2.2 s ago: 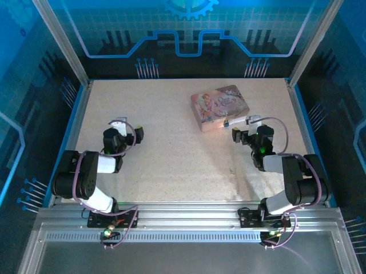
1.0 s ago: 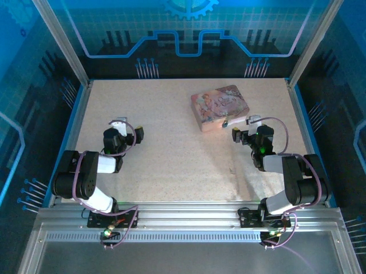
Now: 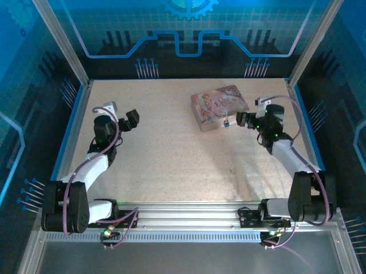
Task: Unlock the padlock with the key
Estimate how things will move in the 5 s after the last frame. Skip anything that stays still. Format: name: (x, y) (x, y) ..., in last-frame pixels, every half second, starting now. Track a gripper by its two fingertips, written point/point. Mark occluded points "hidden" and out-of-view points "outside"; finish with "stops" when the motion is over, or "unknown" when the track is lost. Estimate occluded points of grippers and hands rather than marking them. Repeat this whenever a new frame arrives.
pink illustrated tin box: (220, 108) (220, 108) (220, 108) (217, 109) (212, 112) (202, 119) (194, 127) stops
small blue padlock: (226, 123) (226, 123) (225, 123) (223, 124) (216, 128) (204, 137) (195, 145) stops
robot's left gripper: (116, 115)/(134, 111) (150, 116)/(164, 109) (179, 113)/(191, 108) (188, 114)/(199, 109) (188, 116)/(197, 112) (177, 125)/(187, 120) (167, 132)/(177, 127) (160, 133)/(173, 126) (153, 135)/(166, 128) (158, 150)/(171, 143) (158, 150)/(171, 143)
robot's right gripper: (240, 113)/(260, 113) (239, 103)/(254, 107) (234, 99)/(247, 104) (231, 104)/(241, 107) (225, 107)/(236, 109) (215, 117)/(226, 119) (206, 129)/(217, 129) (207, 132)/(222, 133) (222, 142)/(239, 144) (224, 167)/(240, 168) (227, 172)/(237, 172)

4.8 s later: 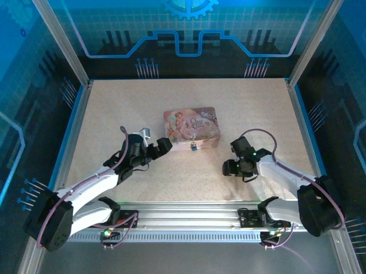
small silver key with ring: hidden hidden hidden hidden hidden hidden hidden (183, 143) (177, 141) stops
robot's left gripper: (158, 150)/(171, 143) (158, 151)/(171, 143) (158, 151)/(171, 143) (158, 151)/(171, 144) (158, 151)/(171, 144) (162, 148)/(174, 140) (173, 147)/(180, 133) (183, 144)/(183, 129) (181, 142)/(179, 133) (179, 140)/(178, 134) (178, 137)/(178, 137)
robot's right gripper: (226, 171)/(238, 172) (230, 172)/(236, 173) (231, 173)/(235, 174) (232, 173)/(233, 173) (232, 170)/(232, 170) (226, 159)/(226, 159) (207, 146)/(207, 146) (184, 143)/(184, 143) (180, 142)/(180, 141) stops

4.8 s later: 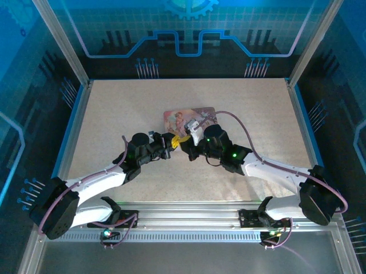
small silver key with ring: (177, 141) (177, 134) (180, 115) (181, 116) (182, 117) (182, 118) (182, 122) (189, 126) (206, 128) (207, 127) (206, 124)
robot's left gripper: (179, 138)/(178, 136) (176, 134)/(176, 134) (177, 116)/(177, 116) (181, 117)/(181, 117) (181, 117)/(181, 117) (181, 117)/(181, 117) (182, 118)/(182, 118) (179, 119)/(183, 120) (173, 132)/(184, 132) (171, 149)/(183, 144) (171, 146)/(184, 140)
robot's right gripper: (180, 142)/(180, 142) (183, 143)/(186, 140) (189, 133)/(193, 127) (185, 130)/(188, 125) (180, 129)/(181, 127) (181, 128)/(181, 127) (184, 127)/(185, 127) (191, 126)/(191, 126) (209, 132)/(209, 132) (209, 130)/(209, 130) (206, 128)/(206, 128)

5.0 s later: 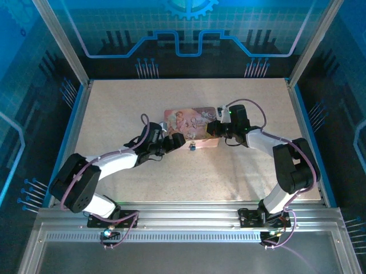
small blue padlock: (193, 147) (188, 146) (184, 145) (180, 144) (180, 144) (179, 143) (180, 143) (181, 143) (182, 143) (184, 144) (187, 146)
small silver key with ring: (206, 124) (203, 128) (199, 131) (197, 134) (196, 134) (195, 134) (195, 134) (196, 135) (196, 135) (195, 142) (194, 150)
robot's left gripper: (171, 146)/(184, 140) (170, 141)/(181, 134) (168, 142)/(179, 137) (171, 151)/(182, 153) (175, 146)/(185, 150) (177, 145)/(186, 148) (179, 144)/(185, 147) (181, 145)/(184, 146) (183, 148)/(186, 148) (185, 151)/(188, 151) (186, 150)/(188, 149)
robot's right gripper: (206, 128)/(206, 128) (204, 131)/(204, 131) (197, 136)/(197, 136) (197, 136)/(197, 136) (196, 136)/(196, 136) (196, 136)/(196, 136) (195, 136)/(195, 136) (195, 136)/(195, 136) (197, 138)/(197, 138) (201, 142)/(201, 142) (196, 158)/(196, 158)

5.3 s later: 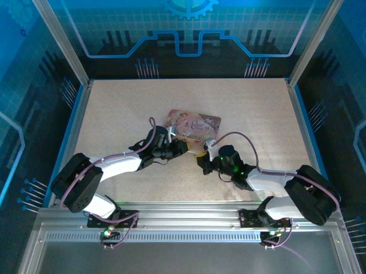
pink illustrated tin box: (191, 131) (191, 131) (191, 131) (190, 131) (190, 131) (190, 131) (188, 131) (186, 131) (185, 131) stops
small silver key with ring: (194, 155) (193, 154) (191, 153) (191, 152) (191, 152) (191, 151) (190, 150) (189, 150) (188, 150) stops
robot's right gripper: (196, 157)/(196, 157) (195, 156)/(195, 155) (194, 154)/(194, 154) (193, 154)/(193, 154) (193, 154)/(193, 154) (194, 154)/(194, 154) (193, 153)/(193, 152) (192, 151)/(192, 151) (190, 151)/(190, 151) stops

